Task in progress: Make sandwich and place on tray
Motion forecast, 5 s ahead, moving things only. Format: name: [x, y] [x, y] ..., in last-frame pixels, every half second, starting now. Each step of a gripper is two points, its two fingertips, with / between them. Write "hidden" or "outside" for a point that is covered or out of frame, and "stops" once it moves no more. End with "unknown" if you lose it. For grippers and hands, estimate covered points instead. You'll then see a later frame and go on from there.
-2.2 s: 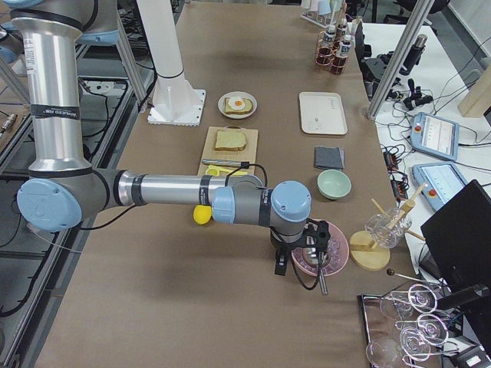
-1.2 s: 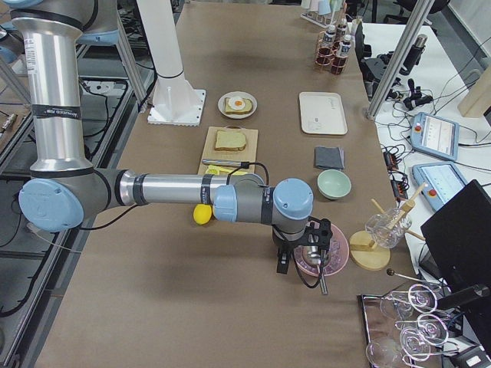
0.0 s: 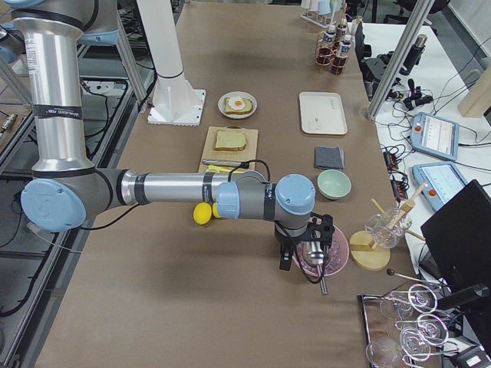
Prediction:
robot's left gripper: outside outside outside outside outside outside outside outside [288, 4]/[286, 5] [287, 16]/[286, 18] [283, 32]/[282, 37]
robot's right gripper: [288, 235]/[285, 263] [288, 234]/[285, 263] [288, 234]/[285, 262] [288, 234]/[285, 262] [288, 233]/[285, 262] [289, 230]/[287, 258] [291, 208]/[291, 235] [288, 177]/[292, 202] [290, 150]/[295, 172] [285, 133]/[286, 153] [269, 123]/[267, 142]

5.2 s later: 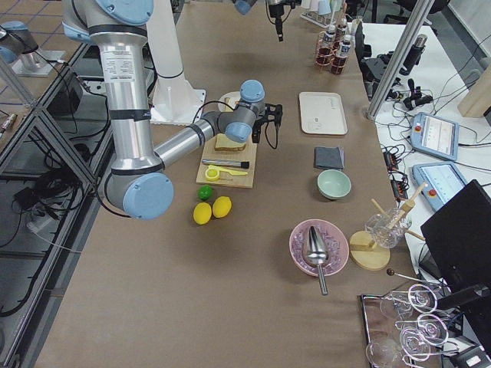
plain bread slice: [230, 140] [230, 140] [230, 140] [230, 140] [230, 140] [230, 140] [233, 132] [238, 118] [240, 106] [239, 100] [239, 101]
robot's left gripper: [281, 37]/[280, 42] [279, 41]/[278, 46] [278, 42]/[278, 47] [278, 42]/[278, 47] [278, 43]/[278, 48] [278, 43]/[278, 48] [278, 44]/[278, 49] [278, 44]/[278, 49] stops
robot's right gripper: [260, 122]/[258, 141] [244, 129]/[243, 146] [236, 133]/[235, 150] [232, 137]/[231, 151] [230, 139]/[229, 153] [231, 145]/[231, 149] [234, 137]/[234, 139] [237, 123]/[237, 124] [240, 108]/[240, 109] [239, 103]/[239, 104] [239, 104]/[240, 105]

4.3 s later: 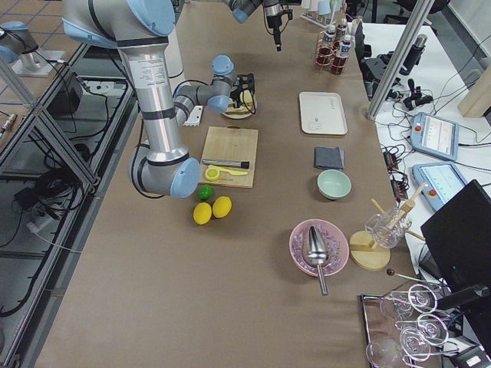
robot's left gripper: [279, 46]/[278, 51] [278, 47]/[278, 52] [278, 49]/[278, 55] [278, 50]/[278, 55] [278, 50]/[278, 54] [273, 57]/[273, 61] [263, 72]/[263, 75] [247, 84]/[247, 87] [239, 91]/[238, 93] [238, 93]/[237, 95] [238, 95]/[237, 96]
robot's right gripper: [239, 103]/[240, 104] [239, 103]/[239, 104] [238, 105]/[239, 106] [238, 105]/[238, 106] [241, 99]/[240, 107] [250, 93]/[248, 109] [264, 101]/[261, 118] [270, 110]/[266, 128] stops

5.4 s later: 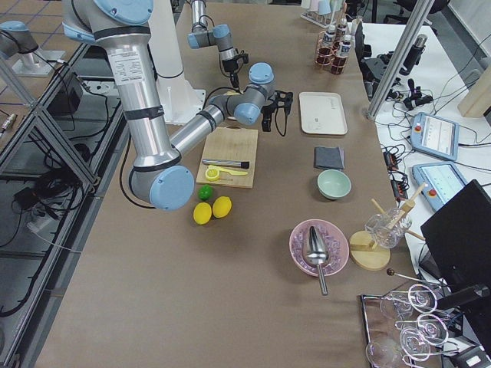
plain bread slice: [239, 99] hidden hidden hidden hidden [328, 98] [325, 104] stops
round white plate: [238, 103] [244, 99] [251, 95] [274, 97] [299, 100] [324, 103] [322, 110] stops
robot's left gripper: [238, 94]/[238, 94] [242, 90]/[242, 90] [248, 89]/[249, 89] [268, 93]/[269, 93] [295, 90]/[296, 90] [310, 93]/[311, 93] [308, 100]/[308, 100] [308, 100]/[308, 100] [308, 100]/[310, 100] [309, 96]/[314, 97] [308, 83]/[316, 84]

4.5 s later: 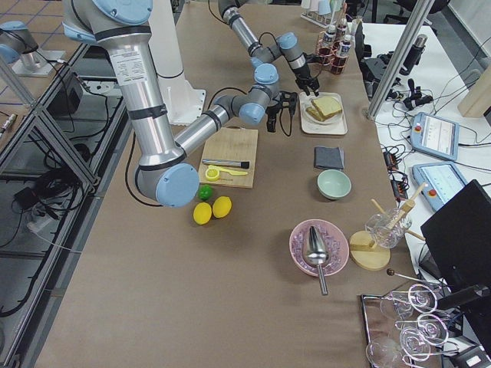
robot's left gripper: [309, 96]/[314, 97] [308, 83]/[316, 84] [296, 61]/[303, 64] [291, 32]/[295, 38] [292, 2]/[293, 9] outside outside stops
robot's right gripper: [276, 114]/[273, 131] [278, 114]/[275, 131] [282, 121]/[280, 138] [290, 141]/[289, 157] [289, 176]/[291, 195] [272, 211]/[274, 236] [258, 234]/[257, 262] stops

